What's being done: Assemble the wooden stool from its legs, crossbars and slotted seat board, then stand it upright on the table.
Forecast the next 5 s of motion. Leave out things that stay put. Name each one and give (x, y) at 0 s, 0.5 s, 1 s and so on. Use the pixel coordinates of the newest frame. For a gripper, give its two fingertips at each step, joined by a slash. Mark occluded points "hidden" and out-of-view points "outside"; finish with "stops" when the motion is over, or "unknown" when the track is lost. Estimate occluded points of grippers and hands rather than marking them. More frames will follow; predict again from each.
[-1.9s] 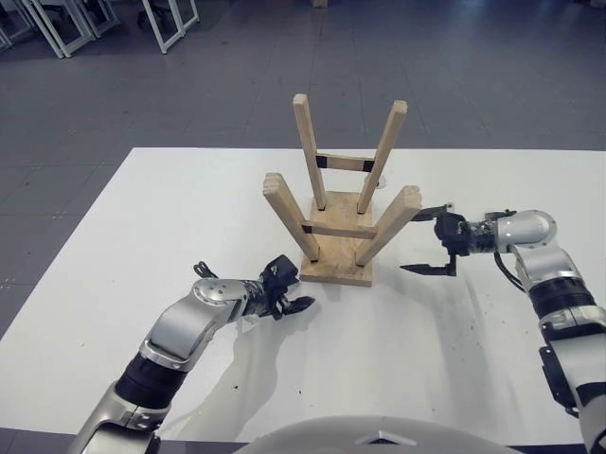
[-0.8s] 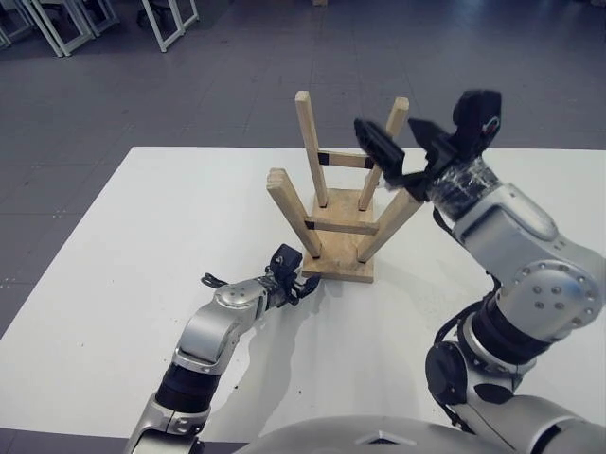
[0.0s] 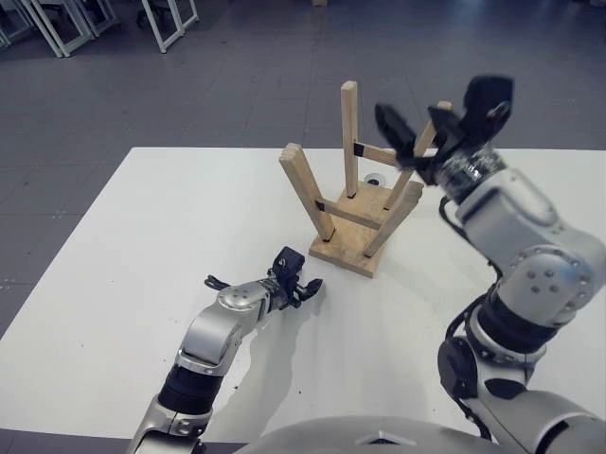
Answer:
wooden stool: (360, 191) (360, 191) (356, 191) (355, 191) (355, 190) (341, 190) (329, 192) (329, 192) (330, 192) (331, 193) (337, 215)
left gripper: (322, 280)/(293, 265) (307, 202)/(282, 189) (307, 122)/(279, 108) (321, 86)/(294, 82) (309, 99)/(283, 96) (238, 126)/(209, 125) (184, 141)/(152, 140) (220, 162)/(196, 149) (268, 206)/(252, 179) (296, 212)/(281, 188) (288, 224)/(273, 198)
right gripper: (377, 105)/(429, 107) (410, 199)/(452, 192) (374, 237)/(412, 225) (373, 243)/(410, 233) (374, 243)/(412, 233) (352, 227)/(390, 207) (336, 225)/(368, 195) (372, 240)/(398, 211) (415, 222)/(441, 198) (426, 206)/(450, 179) (415, 224)/(428, 201)

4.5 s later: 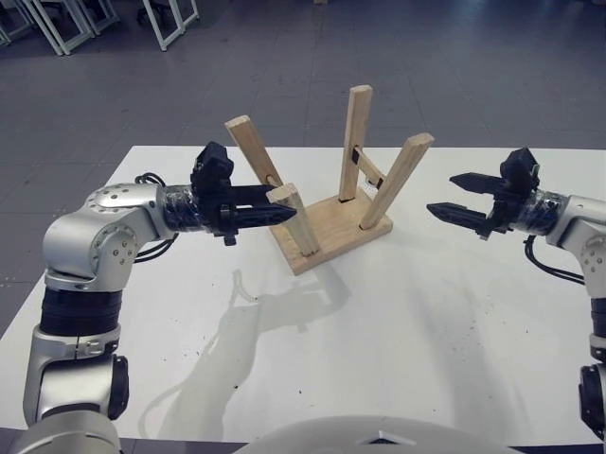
wooden stool: (331, 193) (337, 215) (342, 237) (350, 266) (356, 284) (356, 275) (356, 276) (358, 276) (357, 272) (339, 254) (332, 225)
left gripper: (296, 212)/(281, 188) (288, 224)/(273, 198) (279, 235)/(264, 209) (277, 230)/(263, 211) (279, 190)/(269, 190) (257, 224)/(253, 221) (252, 341)/(248, 310) (296, 360)/(289, 319) (314, 332)/(299, 303) (292, 269)/(278, 259) (283, 200)/(270, 208)
right gripper: (426, 206)/(450, 179) (415, 224)/(428, 201) (404, 241)/(407, 222) (391, 231)/(388, 226) (388, 194)/(389, 210) (432, 240)/(437, 242) (464, 337)/(467, 295) (435, 349)/(434, 298) (427, 322)/(431, 292) (418, 258)/(426, 249) (410, 192)/(421, 203)

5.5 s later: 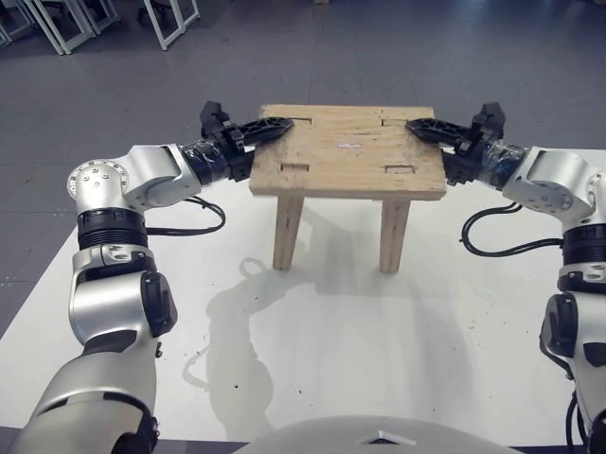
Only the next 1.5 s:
left gripper: (294, 122)/(281, 145) (250, 96)/(250, 136) (249, 131)/(227, 154) (248, 167)/(204, 172)
right gripper: (406, 124)/(417, 151) (414, 128)/(417, 169) (421, 154)/(446, 177) (428, 180)/(476, 184)

